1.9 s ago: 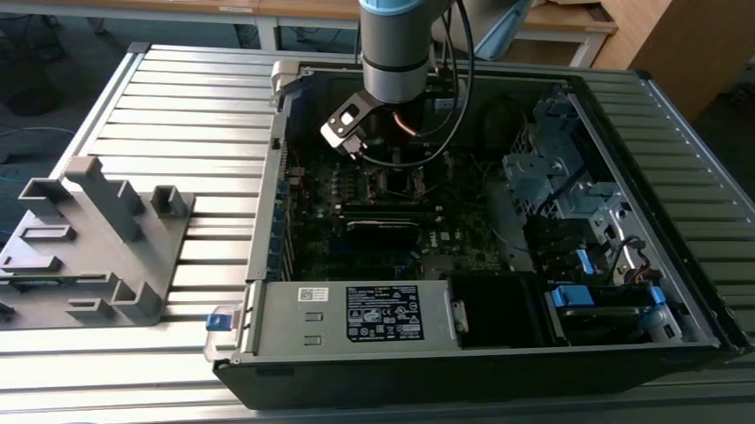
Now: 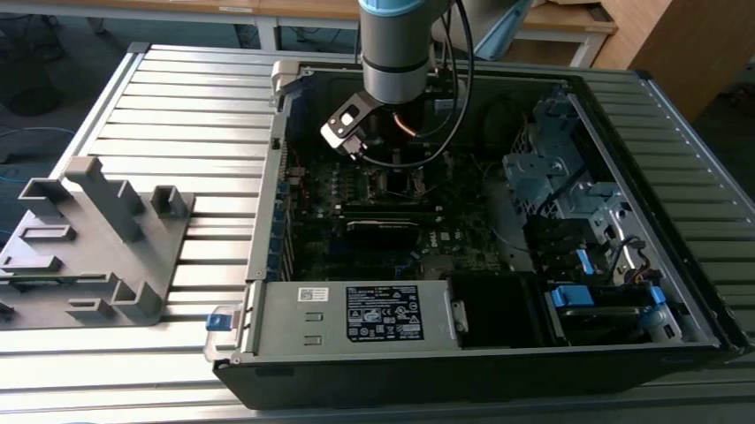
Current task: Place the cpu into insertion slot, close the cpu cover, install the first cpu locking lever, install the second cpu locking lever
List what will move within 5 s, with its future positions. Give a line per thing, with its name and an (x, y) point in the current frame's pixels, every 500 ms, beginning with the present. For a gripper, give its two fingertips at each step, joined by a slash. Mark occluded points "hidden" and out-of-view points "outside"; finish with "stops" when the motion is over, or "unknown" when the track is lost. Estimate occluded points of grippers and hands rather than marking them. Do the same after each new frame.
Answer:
gripper: (398, 195)/(396, 175) (398, 197)/(396, 173) (398, 196)/(396, 172) (398, 192)/(396, 168) (399, 188)/(397, 164) (400, 185)/(397, 161) stops

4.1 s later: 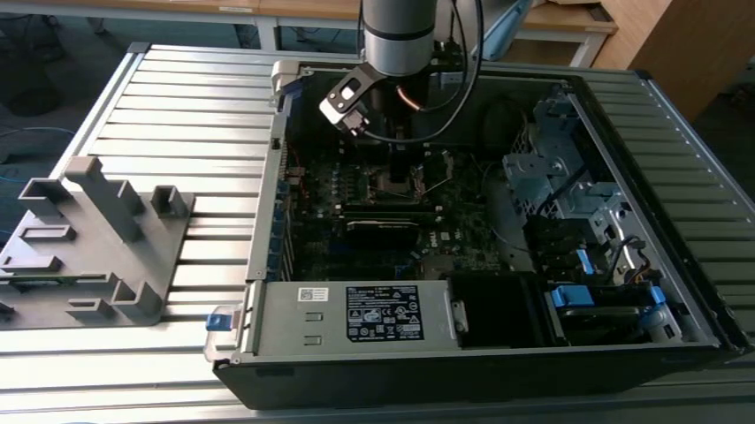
gripper: (400, 182)/(398, 157) (402, 182)/(399, 157) (402, 182)/(399, 157) (402, 181)/(399, 158) (401, 177)/(400, 165) (400, 172)/(400, 169) stops

